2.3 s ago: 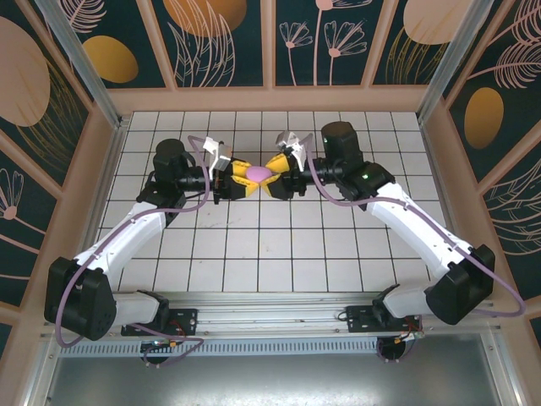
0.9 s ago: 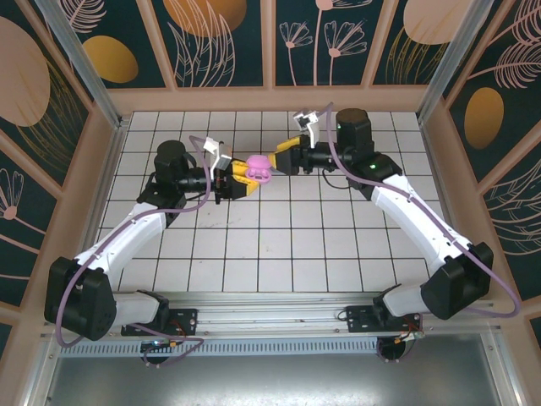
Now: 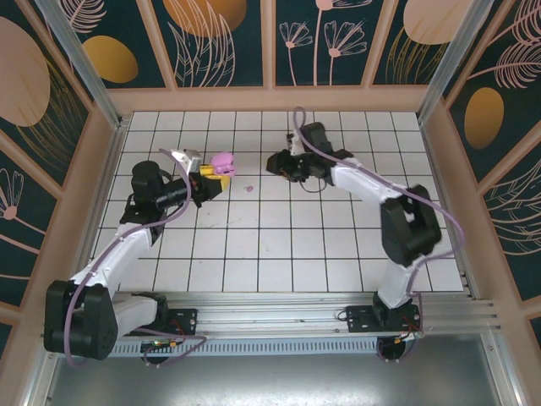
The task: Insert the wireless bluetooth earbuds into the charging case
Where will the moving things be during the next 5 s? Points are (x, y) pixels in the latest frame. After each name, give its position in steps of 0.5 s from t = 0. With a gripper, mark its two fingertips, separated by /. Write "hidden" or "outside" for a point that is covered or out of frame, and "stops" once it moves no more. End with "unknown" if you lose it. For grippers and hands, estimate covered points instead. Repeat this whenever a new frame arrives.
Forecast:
pink charging case: (223, 165) (216, 166) (215, 167) (215, 168) (215, 169) (215, 171) (215, 174) (216, 175) (216, 175) (216, 175) (221, 174)
robot's left gripper: (222, 171)/(226, 177) (213, 173)/(218, 178) (212, 175)/(218, 180) (212, 175)/(218, 181) (212, 175)/(218, 181) (212, 176)/(217, 182) (212, 177)/(217, 182) (212, 177)/(217, 182) (212, 177)/(217, 182) (212, 176)/(217, 182) (216, 174)/(222, 180)
robot's right gripper: (267, 168)/(274, 172) (227, 167)/(232, 168) (220, 181)/(228, 182) (218, 184)/(226, 184) (218, 183)/(225, 184) (214, 183)/(222, 183) (212, 184)/(220, 184) (212, 188)/(220, 187) (214, 188)/(218, 187) (238, 190)/(241, 190) (253, 188)/(257, 188)

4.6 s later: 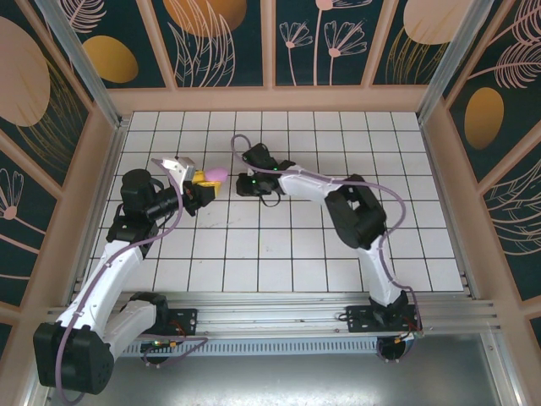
pink charging case: (216, 175) (222, 174) (231, 174) (233, 175) (235, 175) stops
pink earbud: hidden (240, 194) (236, 189) (240, 184) (241, 181) hidden hidden hidden hidden hidden hidden
robot's left gripper: (212, 176)/(218, 182) (217, 174)/(222, 180) (227, 176)/(232, 182) (228, 176)/(233, 183) (232, 180)/(236, 187) stops
robot's right gripper: (240, 190)/(244, 190) (252, 188)/(256, 188) (239, 187)/(243, 186) (240, 184)/(243, 183) (244, 174)/(247, 173) (235, 178)/(238, 177) (234, 179)/(239, 178) (230, 181)/(238, 179) (226, 182)/(234, 180) (227, 182)/(235, 181) (230, 176)/(240, 176)

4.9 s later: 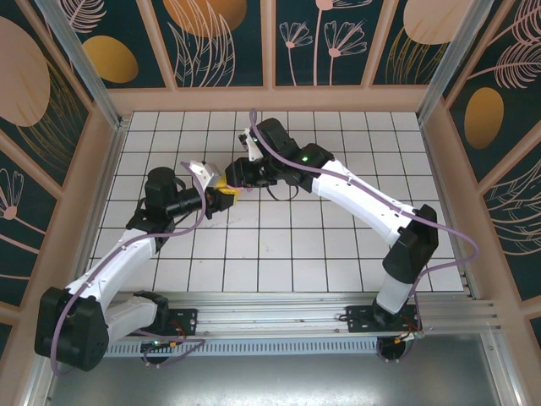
robot's right gripper: (228, 179)/(238, 179) (237, 170)/(247, 170) (281, 168)/(288, 170) (265, 189)/(269, 191) (248, 192)/(253, 194) (246, 185)/(253, 188) (248, 187)/(255, 190) (247, 185)/(253, 188) (247, 185)/(250, 186) (262, 186)/(265, 186) (274, 164)/(277, 164)

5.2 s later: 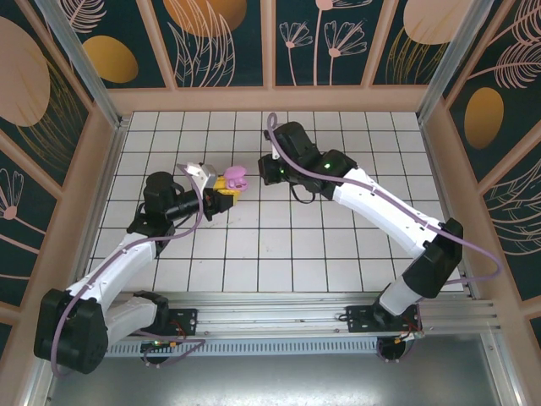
robot's left gripper: (233, 184)/(238, 190) (233, 184)/(238, 190) (233, 184)/(238, 190) (234, 184)/(238, 191) (234, 186)/(238, 192) (234, 186)/(238, 192) (233, 186)/(238, 192) (232, 185)/(237, 192) (232, 185)/(237, 192) (233, 184)/(238, 191) (245, 184)/(247, 193)
robot's right gripper: (264, 165)/(267, 165) (250, 173)/(253, 171) (244, 175)/(247, 174) (244, 180)/(248, 178) (239, 183)/(245, 179) (236, 183)/(244, 178) (236, 183)/(244, 179) (237, 184)/(245, 180) (237, 184)/(245, 181) (246, 171)/(255, 168) (253, 155)/(261, 154)

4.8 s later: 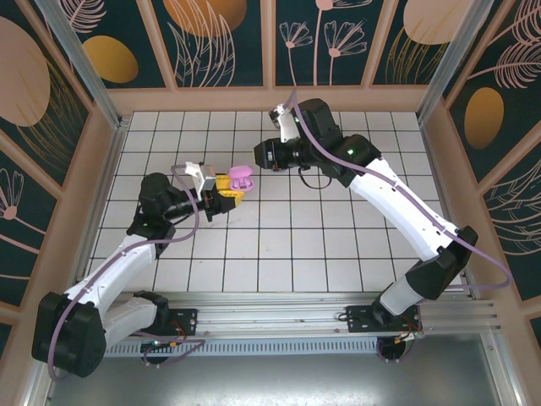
pink charging case: (241, 178) (248, 179) (252, 177) (252, 172) (251, 173) (249, 174) (257, 173) (251, 205) (241, 229) stops
robot's left gripper: (239, 183)/(242, 191) (249, 179)/(251, 188) (250, 175)/(253, 183) (250, 172)/(252, 180) (249, 174)/(252, 182) (247, 173)/(250, 181) (240, 175)/(248, 192) (212, 172)/(230, 182) (196, 182)/(215, 186) (191, 182)/(212, 186) (153, 168)/(184, 164)
robot's right gripper: (255, 155)/(263, 154) (252, 156)/(259, 155) (266, 170)/(277, 170) (272, 169)/(280, 175) (255, 173)/(262, 180) (251, 171)/(254, 174) (264, 165)/(266, 169) (250, 199)/(254, 201) (239, 227)/(243, 228) (244, 224)/(260, 225) (339, 167)/(369, 173)

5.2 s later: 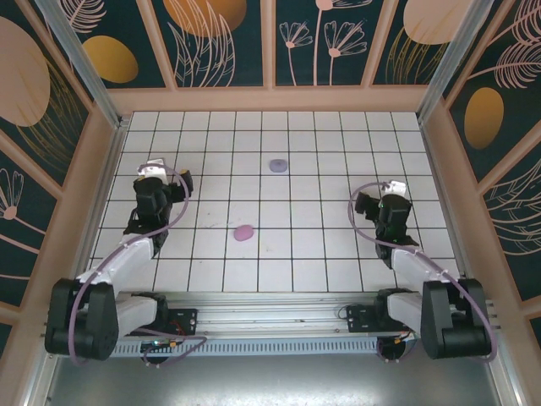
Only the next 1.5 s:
robot's left gripper: (150, 177)/(181, 172) (142, 193)/(173, 188) (144, 185)/(174, 181) (144, 186)/(174, 181)
robot's right gripper: (366, 193)/(395, 199) (372, 182)/(400, 188) (365, 183)/(393, 188) (366, 183)/(394, 187)

